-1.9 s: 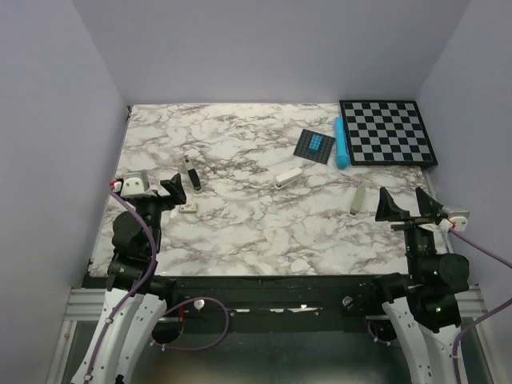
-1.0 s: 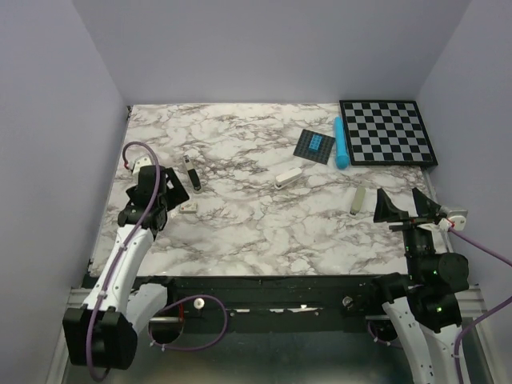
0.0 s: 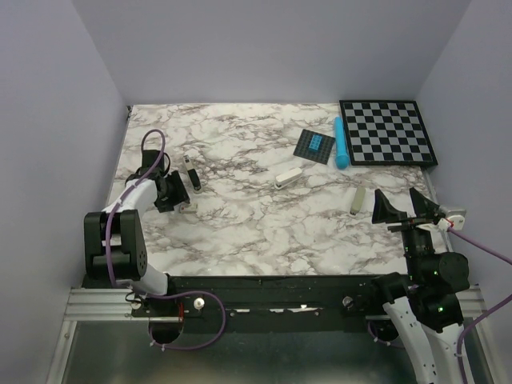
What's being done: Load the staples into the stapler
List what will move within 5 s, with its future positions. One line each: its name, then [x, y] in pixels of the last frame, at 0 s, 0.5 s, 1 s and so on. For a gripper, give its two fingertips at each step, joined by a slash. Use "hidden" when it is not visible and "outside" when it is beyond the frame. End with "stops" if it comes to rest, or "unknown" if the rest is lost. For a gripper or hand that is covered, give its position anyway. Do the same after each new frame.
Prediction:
small white staple box: [188, 208] [188, 208] [200, 208] [229, 213] [246, 214] [246, 214] [246, 214] [246, 214] [246, 215] [250, 219] [261, 225]
robot's left gripper: [174, 207]/[189, 200] [180, 208]/[187, 205] [192, 207]/[195, 206] [225, 213]/[225, 213] [253, 219]/[255, 218] [225, 229]/[240, 220] [223, 227]/[235, 219] [225, 226]/[235, 219] [232, 224]/[238, 219] [235, 223]/[241, 219] [239, 227]/[247, 222]
robot's right gripper: [379, 189]/[410, 187] [379, 189]/[410, 187] [377, 189]/[408, 187] [336, 194]/[358, 181] [301, 213]/[315, 210] [268, 207]/[280, 201] [249, 202]/[258, 197] [247, 207]/[254, 203] [248, 209]/[252, 207] [254, 213]/[254, 213] [268, 219]/[268, 219]

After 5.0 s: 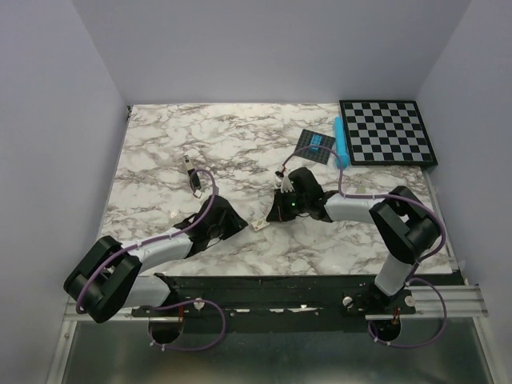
robot's left gripper: [239, 227]/[247, 222] [248, 226]/[254, 223] [249, 227]/[253, 226] [249, 226]/[253, 224] [249, 226]/[254, 223] [250, 224]/[254, 222] stops

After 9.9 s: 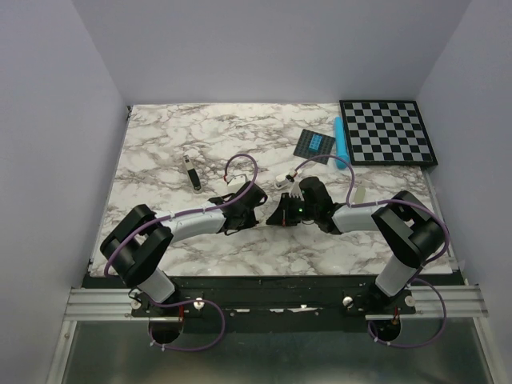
small white staple box: [260, 222] [260, 222] [259, 222] [258, 222] [258, 222] [258, 222] [261, 221] [267, 220] [272, 219] stops
robot's left gripper: [251, 222]/[251, 222] [250, 222]/[250, 222] [247, 222]/[247, 222] [244, 222]/[244, 222] [245, 222]/[245, 222] [245, 222]/[245, 222] [245, 222]/[245, 222] [244, 222]/[244, 222] [243, 223]/[243, 223] [236, 213]/[248, 211] [190, 202]/[214, 190]
robot's right gripper: [267, 222]/[267, 222] [269, 223]/[269, 223] [274, 221]/[274, 221] [270, 218]/[277, 218] [261, 217]/[268, 218] [261, 220]/[262, 220] [266, 219]/[266, 219] [274, 217]/[274, 217] [281, 217]/[281, 217] [281, 214]/[288, 215] [288, 209]/[307, 207]

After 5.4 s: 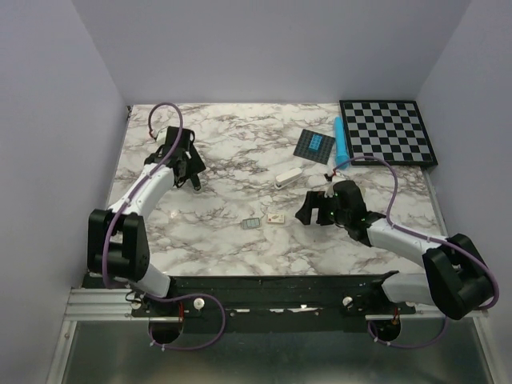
black and grey stapler: [192, 174] [192, 179] [192, 189] [203, 192] [214, 195] [216, 199] stops
robot's left gripper: [175, 181]/[197, 169] [186, 177]/[197, 173] [190, 191]/[196, 188] [202, 211]/[213, 205] [217, 200]/[235, 187] [205, 178]/[231, 180] [213, 174]/[229, 194] [223, 186]/[231, 205] [226, 190]/[231, 199] stops

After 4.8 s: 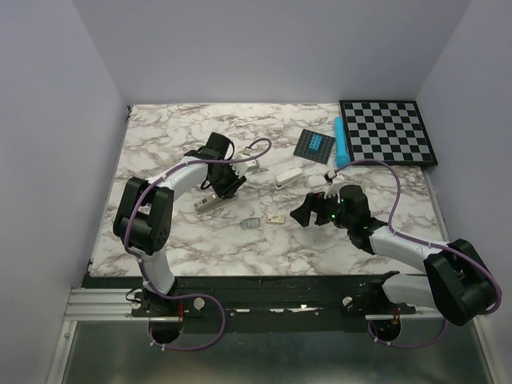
black and grey stapler: [215, 202] [215, 202] [236, 199] [269, 212] [282, 214] [285, 211] [289, 210] [288, 199] [295, 191] [301, 189] [298, 194]
robot's left gripper: [228, 189]/[232, 197] [227, 190]/[231, 196] [244, 184]/[249, 191] [277, 196]/[282, 203] [289, 198]/[294, 206] [288, 197]/[293, 204] [271, 200]/[277, 207] [247, 204]/[253, 209] [236, 202]/[246, 204] [226, 196]/[248, 205] [282, 179]/[296, 205]
robot's right gripper: [292, 213]/[309, 208] [290, 213]/[307, 208] [288, 202]/[303, 198] [290, 195]/[302, 191] [292, 197]/[300, 195] [296, 197]/[296, 197] [307, 193]/[307, 193] [326, 179]/[326, 179] [337, 174]/[337, 174] [340, 173]/[340, 173] [334, 178]/[334, 178]

